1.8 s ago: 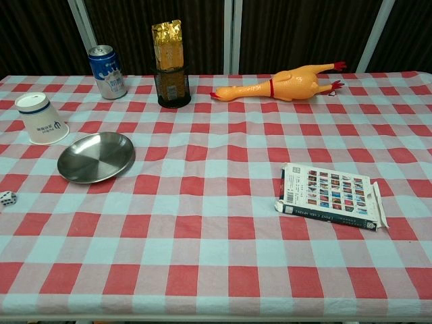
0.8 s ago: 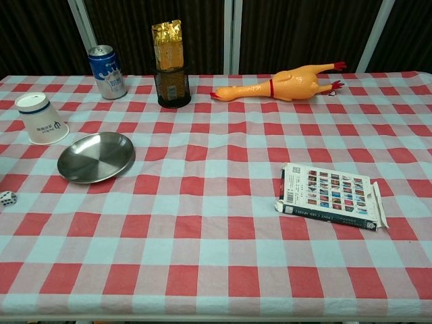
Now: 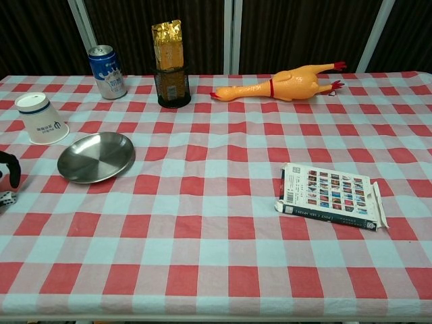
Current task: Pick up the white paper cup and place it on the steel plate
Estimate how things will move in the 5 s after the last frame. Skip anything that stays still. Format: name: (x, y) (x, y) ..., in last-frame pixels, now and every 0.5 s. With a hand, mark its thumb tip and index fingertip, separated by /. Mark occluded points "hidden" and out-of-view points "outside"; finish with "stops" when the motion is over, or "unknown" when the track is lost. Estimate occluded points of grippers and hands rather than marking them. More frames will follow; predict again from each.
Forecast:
white paper cup: (42, 119) (42, 119) (42, 119) (42, 119) (42, 119) (42, 119) (42, 119) (41, 121) (43, 114) (72, 130) (85, 143)
white die with black pips: (7, 198) (12, 193) (29, 171) (66, 159) (87, 163) (90, 164) (90, 164) (90, 164) (90, 164) (90, 165) hidden
black five-fingered robot hand: (0, 205)/(15, 186) (7, 201)/(20, 185) (26, 177)/(37, 165) (65, 164)/(73, 153) (51, 150)/(65, 120) outside (36, 120)/(36, 93) (42, 120)/(38, 97) (44, 111)/(40, 89) (71, 130)/(74, 104) (84, 144)/(90, 116)

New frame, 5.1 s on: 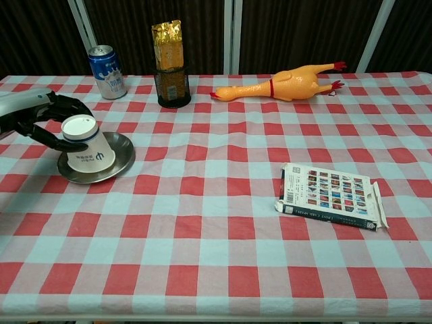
white paper cup: (87, 145) (84, 139) (76, 133) (77, 136) (90, 146) (85, 144) (74, 137) (69, 135) (67, 136) (77, 144) (82, 149)
round steel plate: (96, 157) (93, 156) (90, 155) (87, 153) (96, 163) (84, 152) (82, 152) (79, 154) (79, 154) (84, 158) (82, 157)
black five-fingered robot hand: (86, 146)/(92, 118) (84, 140)/(86, 113) (76, 134)/(77, 107) (78, 137)/(78, 110) (89, 148)/(93, 119) (84, 146)/(88, 117) (74, 138)/(74, 111) (70, 136)/(70, 109) (68, 137)/(68, 110) (77, 146)/(80, 117) (81, 151)/(86, 121)

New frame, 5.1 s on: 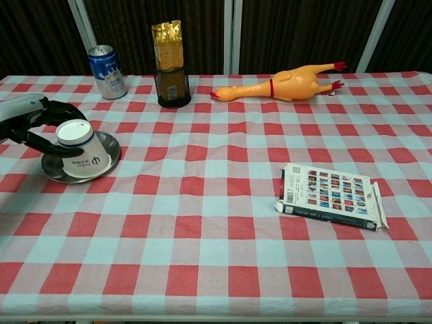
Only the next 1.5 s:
white paper cup: (82, 150) (60, 113) (43, 119) (42, 119)
black five-fingered robot hand: (82, 151)/(86, 122) (59, 113)/(57, 83) (43, 119)/(42, 94) outside

